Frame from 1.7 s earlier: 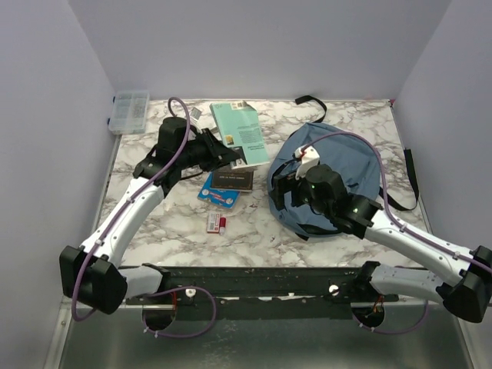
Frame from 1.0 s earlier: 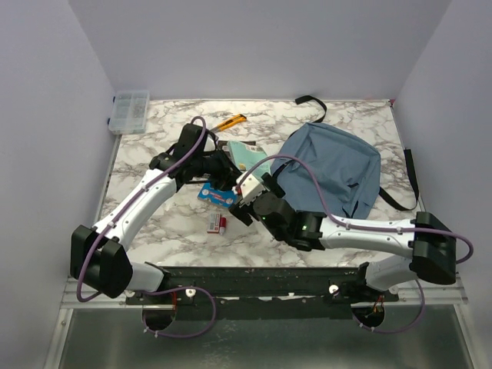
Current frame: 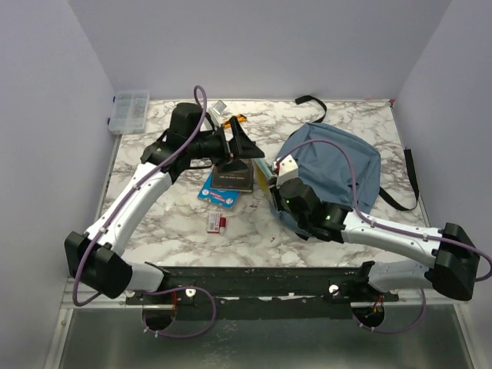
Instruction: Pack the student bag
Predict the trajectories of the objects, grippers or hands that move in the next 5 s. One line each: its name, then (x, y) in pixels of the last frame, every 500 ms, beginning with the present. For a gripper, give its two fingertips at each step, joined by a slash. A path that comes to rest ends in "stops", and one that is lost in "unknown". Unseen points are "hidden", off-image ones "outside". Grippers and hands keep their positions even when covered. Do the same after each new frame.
teal and yellow book: (265, 181) (247, 202) (248, 218) (257, 211) (265, 204) (266, 196) (267, 188) (258, 188) (244, 182) (230, 175) (226, 183)
robot's left gripper: (248, 166)/(264, 155) (225, 138)/(243, 152) (244, 182)/(241, 207) (243, 199)/(238, 214) (247, 204)/(241, 212) (249, 197)/(248, 199) (252, 192)/(251, 191) (248, 192)/(246, 190) (237, 186)/(237, 185) (221, 183)/(223, 180) (215, 190)/(218, 187)
robot's right gripper: (271, 188)/(276, 186) (266, 205)/(269, 202) (278, 222)/(278, 218) (292, 220)/(292, 215) (291, 208)/(292, 204) (286, 191)/(298, 176) (278, 181)/(295, 165) (269, 174)/(272, 172) (271, 171)/(290, 169) (292, 210)/(315, 199) (293, 216)/(312, 205)

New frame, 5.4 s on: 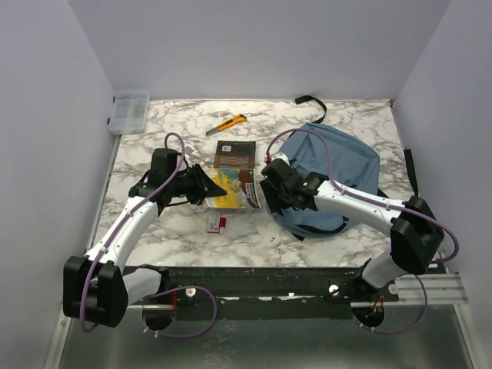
teal and yellow book: (231, 189) (234, 193) (241, 192) (256, 194) (280, 191) (297, 179) (302, 169) hidden hidden hidden hidden
blue backpack: (324, 180) (323, 180) (324, 179) (319, 176) (315, 174) (312, 169) (307, 163) (307, 161) (318, 167) (326, 173) (327, 174)
robot's left gripper: (223, 195)/(226, 192) (225, 200)/(228, 197) (231, 198)/(233, 195) (247, 200)/(250, 196) (276, 195)/(279, 191) (293, 179)/(295, 175) (301, 168)/(303, 164) (306, 149)/(308, 145) (319, 160)/(322, 155) (320, 176)/(334, 158) (317, 178)/(334, 160)
robot's right gripper: (273, 204)/(290, 197) (275, 197)/(275, 197) (282, 182)/(282, 182) (289, 156)/(289, 156) (290, 148)/(290, 148) (287, 143)/(287, 143) (283, 144)/(283, 144) (301, 142)/(301, 142) (309, 143)/(309, 143) (323, 134)/(323, 134) (324, 134)/(324, 134)

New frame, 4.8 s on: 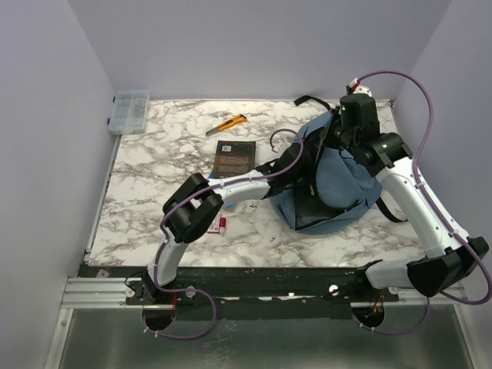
robot's left gripper: (319, 180)/(334, 161) (307, 183)/(326, 168) (318, 176)/(319, 175) (332, 174)/(335, 168) (319, 177)/(333, 157) (308, 181)/(326, 169) (249, 170)/(265, 167) (225, 162)/(246, 161) (190, 150)/(217, 149) (203, 155)/(226, 155) (211, 157)/(232, 157)
robot's right gripper: (324, 134)/(324, 134) (324, 136)/(324, 136) (322, 137)/(322, 137) (320, 139)/(320, 139) (328, 132)/(328, 132) (329, 142)/(329, 142) (315, 161)/(315, 161) (309, 177)/(318, 177) (278, 159)/(298, 161) (248, 177)/(261, 185) (244, 183)/(257, 191)

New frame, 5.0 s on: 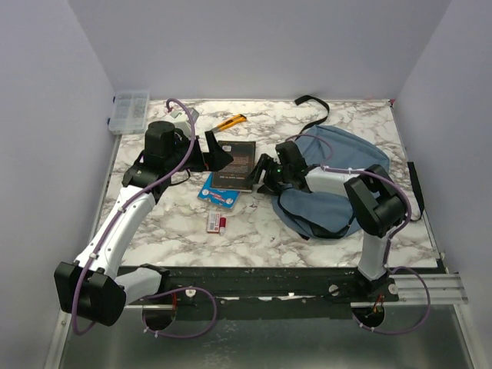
dark brown book: (234, 166) (234, 166) (238, 162) (245, 151) (253, 164) (252, 160) (231, 151) (207, 143) (206, 145) (214, 152) (220, 155)
robot's left gripper: (211, 157)/(232, 157) (213, 158)/(234, 159) (224, 160)/(245, 169) (233, 165)/(252, 189) (238, 167)/(254, 189) (242, 175)/(245, 178) (216, 161)/(218, 162) (196, 155)/(197, 155) (199, 158)/(200, 158) (209, 159)/(210, 159) (214, 162)/(215, 162)
robot's right gripper: (244, 183)/(257, 191) (245, 185)/(247, 186) (249, 179)/(249, 179) (256, 169)/(256, 169) (257, 178)/(257, 178) (260, 174)/(260, 174) (285, 166)/(302, 167) (287, 217)/(303, 205) (297, 217)/(305, 211) (300, 202)/(303, 200) (297, 202)/(300, 200)

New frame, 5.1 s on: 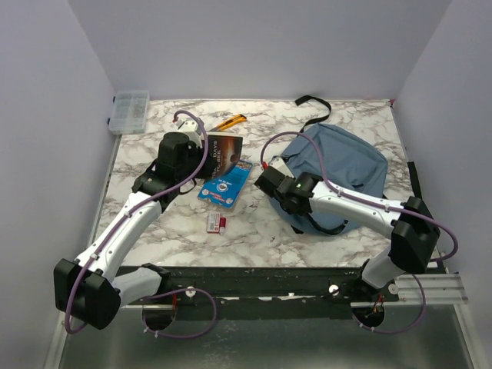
dark brown book: (221, 155) (228, 159) (244, 173) (275, 188) (294, 172) hidden hidden hidden (308, 168) (309, 169) (310, 179)
blue backpack: (328, 179) (327, 179) (321, 175) (316, 175) (311, 176) (312, 174) (312, 174) (312, 174) (313, 173) (312, 173) (315, 181)
robot's left gripper: (215, 162)/(216, 162) (220, 165)/(222, 165) (234, 175)/(234, 174) (264, 188)/(264, 186) (292, 170)/(292, 168) (312, 161)/(313, 160) (306, 177)/(315, 163) (302, 182)/(308, 176) (295, 188)/(310, 175) (287, 184)/(303, 178) (245, 159)/(261, 156)
robot's right gripper: (296, 203)/(301, 199) (300, 197)/(300, 197) (300, 163)/(300, 163) (293, 162)/(293, 162) (288, 162)/(288, 162) (288, 162)/(288, 162) (296, 160)/(296, 160) (297, 164)/(297, 164) (311, 158)/(311, 158) (318, 158)/(318, 158) (332, 168)/(333, 168)

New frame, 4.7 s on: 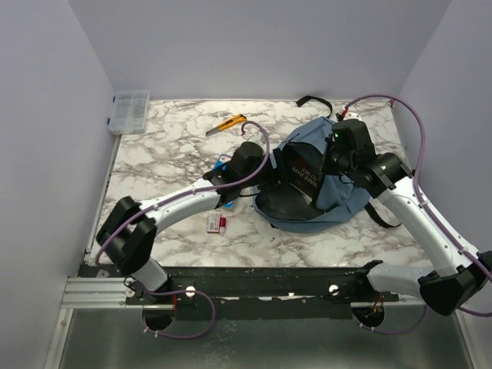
dark brown book: (310, 171) (310, 184) hidden hidden hidden hidden hidden hidden hidden hidden hidden
bright blue book: (225, 181) (225, 181) (225, 181) (225, 181) (225, 181) (227, 181) (227, 179) (226, 178) (227, 165) (230, 153) (235, 152)
robot's left gripper: (280, 179)/(297, 176) (217, 151)/(235, 148) (197, 169)/(216, 160) (199, 178)/(217, 168) (201, 180)/(219, 169) (207, 183)/(223, 171) (207, 184)/(223, 171) (207, 180)/(224, 169) (191, 154)/(213, 148) (198, 173)/(213, 162) (224, 171)/(233, 163)
robot's right gripper: (322, 162)/(322, 162) (311, 179)/(319, 179) (261, 181)/(277, 180) (234, 193)/(248, 198) (231, 193)/(244, 200) (231, 193)/(241, 198) (233, 190)/(239, 194) (235, 189)/(235, 189) (241, 169)/(241, 169) (243, 163)/(243, 163) (248, 167)/(248, 167)

